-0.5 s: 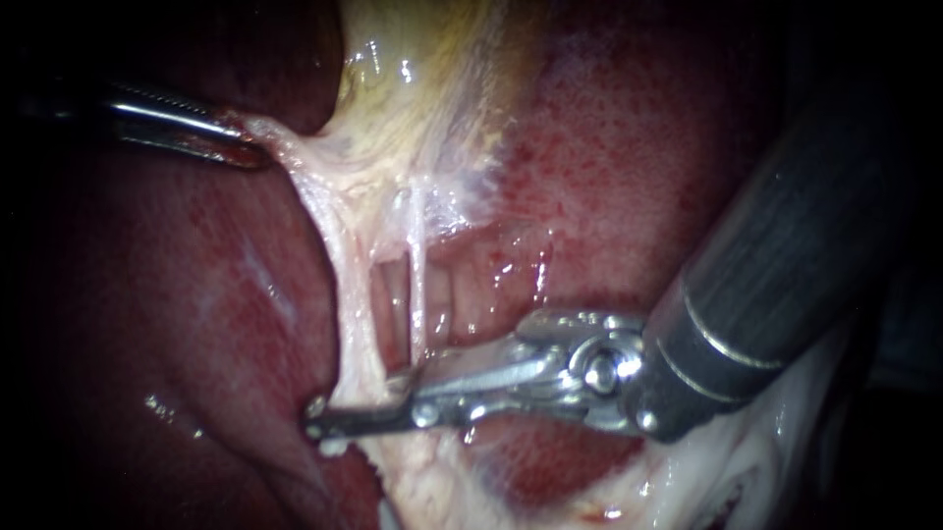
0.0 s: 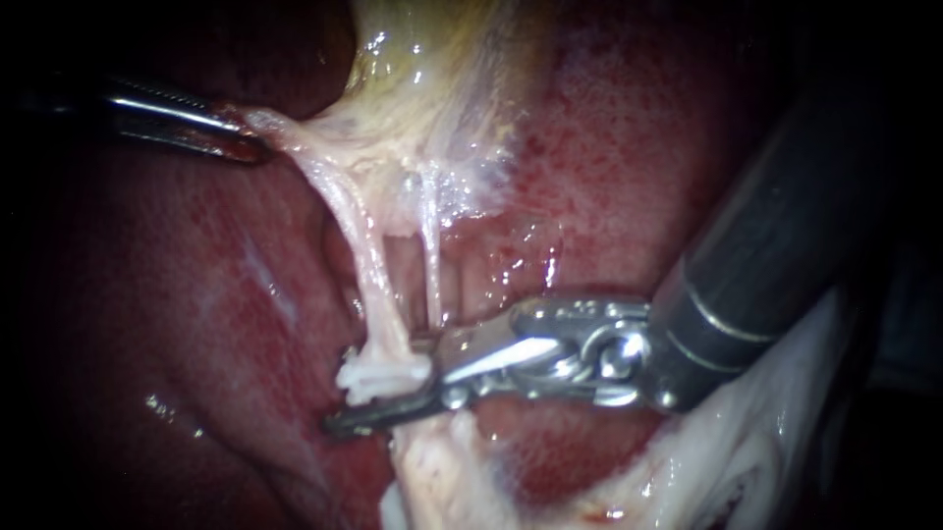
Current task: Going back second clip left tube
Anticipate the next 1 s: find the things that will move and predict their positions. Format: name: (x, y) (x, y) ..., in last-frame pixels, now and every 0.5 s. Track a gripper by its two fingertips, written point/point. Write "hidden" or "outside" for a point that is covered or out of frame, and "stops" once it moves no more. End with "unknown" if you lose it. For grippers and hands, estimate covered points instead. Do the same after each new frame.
right gripper: (351, 358)/(327, 427) (440, 311)/(423, 398) (521, 279)/(513, 374)

